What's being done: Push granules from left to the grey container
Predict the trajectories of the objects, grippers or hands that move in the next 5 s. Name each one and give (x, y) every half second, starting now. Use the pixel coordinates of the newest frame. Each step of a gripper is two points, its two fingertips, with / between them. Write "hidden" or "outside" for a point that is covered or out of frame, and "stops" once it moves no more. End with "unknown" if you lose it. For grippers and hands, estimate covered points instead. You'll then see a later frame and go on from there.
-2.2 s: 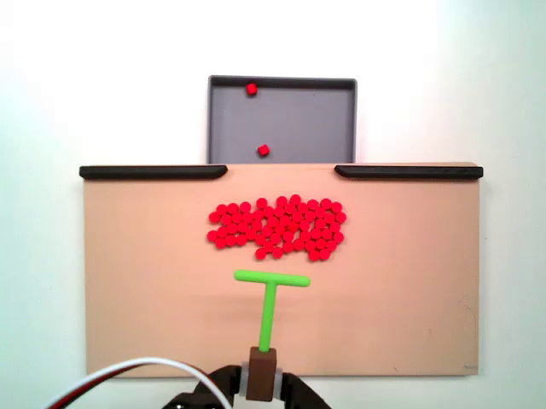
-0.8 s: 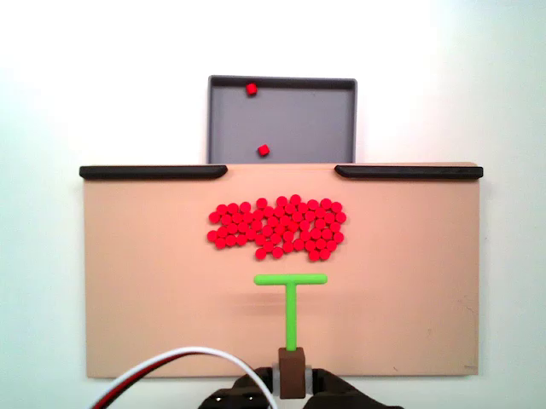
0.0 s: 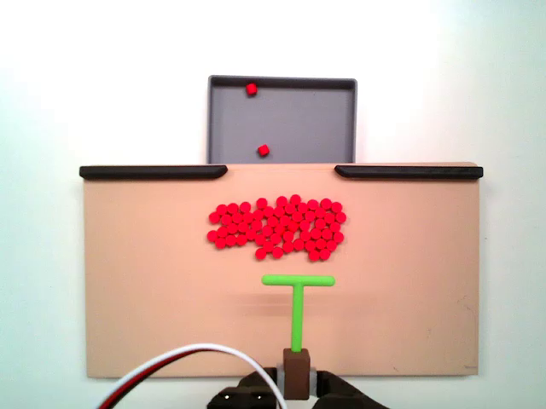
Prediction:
green T-shaped pusher with brown handle: (297, 335) (260, 335) (233, 335) (224, 335) (176, 285) (146, 266) (149, 255) (151, 254) (154, 248) (157, 246) (164, 244)
robot gripper: (282, 368)/(311, 371) (239, 369)/(268, 375) (204, 363)/(229, 376) (183, 348)/(196, 371) (131, 287)/(139, 313) (99, 269)/(107, 295) (103, 255)/(110, 281) (106, 253)/(113, 279) (109, 248)/(117, 273) (113, 245)/(121, 270) (121, 242)/(128, 268)

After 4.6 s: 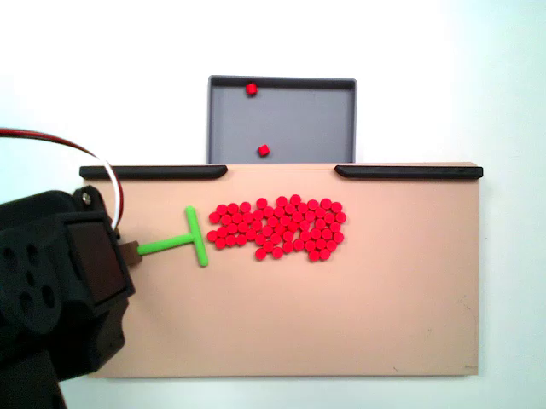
green T-shaped pusher with brown handle: (158, 246) (166, 244) (174, 241) (185, 239) (188, 236) (191, 233) (197, 230) (200, 228) (203, 226) (205, 223) (208, 221)
pile of red granules: (280, 227) (280, 227) (281, 227) (283, 227) (284, 227) (286, 226) (287, 226) (288, 225) stops
single red granule: (222, 210) (222, 209) (223, 206) (225, 198) (227, 196) (230, 193) (233, 190) (235, 187) (237, 185) (238, 182) (239, 180)
robot gripper: (114, 245)/(122, 270) (122, 241)/(129, 267) (131, 238)/(138, 264) (142, 235)/(148, 261) (144, 233)/(152, 259) (148, 231)/(156, 256) (153, 229)/(162, 254) (157, 228)/(166, 253) (159, 227)/(170, 252) (162, 226)/(173, 250) (165, 224)/(176, 248)

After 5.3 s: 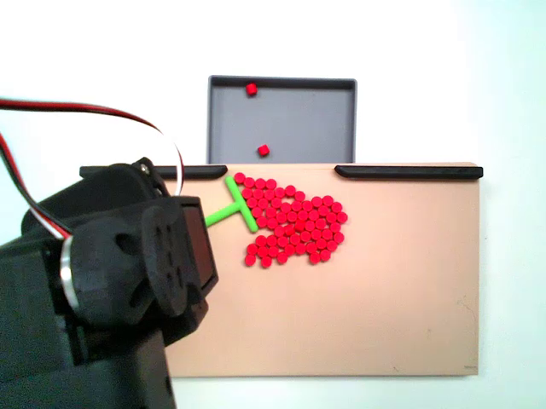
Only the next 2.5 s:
green T-shaped pusher with brown handle: (210, 219) (211, 219) (194, 221) (184, 291) (211, 359) (258, 365)
single red granule: (240, 178) (240, 177) (242, 131) (243, 100) stops
robot gripper: (166, 223)/(178, 247) (168, 223)/(180, 247) (150, 231)/(166, 256) (142, 316)/(169, 338) (183, 393)/(216, 401) (241, 404)/(274, 404)

